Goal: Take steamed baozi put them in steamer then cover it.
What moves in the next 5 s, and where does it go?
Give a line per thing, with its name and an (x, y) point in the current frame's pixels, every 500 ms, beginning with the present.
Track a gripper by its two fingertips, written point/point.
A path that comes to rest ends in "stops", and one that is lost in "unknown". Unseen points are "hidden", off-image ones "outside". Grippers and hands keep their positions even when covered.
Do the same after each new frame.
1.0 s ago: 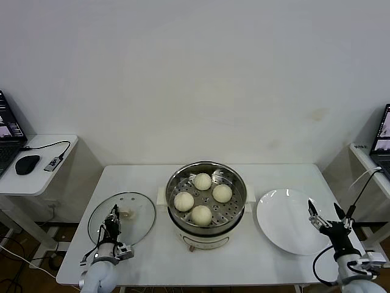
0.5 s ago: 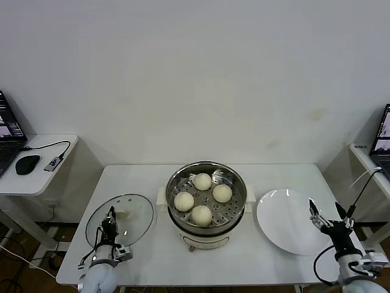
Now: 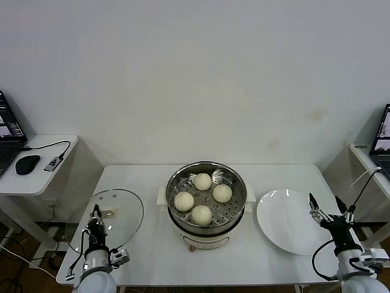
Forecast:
glass lid with cream handle: (104, 222) (95, 208) (119, 195) (152, 187) (185, 186) (211, 190) (210, 191) (209, 193) stops
robot's left gripper: (100, 203)/(101, 204) (88, 188)/(89, 189) (111, 173)/(112, 175) (145, 165)/(146, 167) (179, 164)/(180, 165) (207, 166)/(208, 167) (209, 167)/(209, 168) (207, 170)/(207, 172) (205, 173)/(206, 175) (205, 174)/(205, 176) (205, 172)/(206, 184)
robot's right gripper: (335, 198)/(312, 195) (336, 200)/(312, 196) (338, 204)/(313, 200) (342, 207)/(316, 203) (345, 209)/(319, 204) stops

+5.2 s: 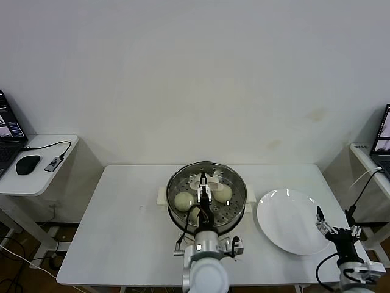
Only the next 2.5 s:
robot's left gripper: (205, 173)/(207, 189) (180, 169)/(188, 187) (125, 182)/(148, 197) (119, 225)/(146, 232) (117, 239)/(145, 244) (117, 244)/(145, 248)
robot's right gripper: (345, 212)/(319, 207) (331, 214)/(307, 211) (301, 224)/(277, 223) (292, 234)/(268, 237) (291, 240)/(266, 243) (292, 240)/(267, 243)

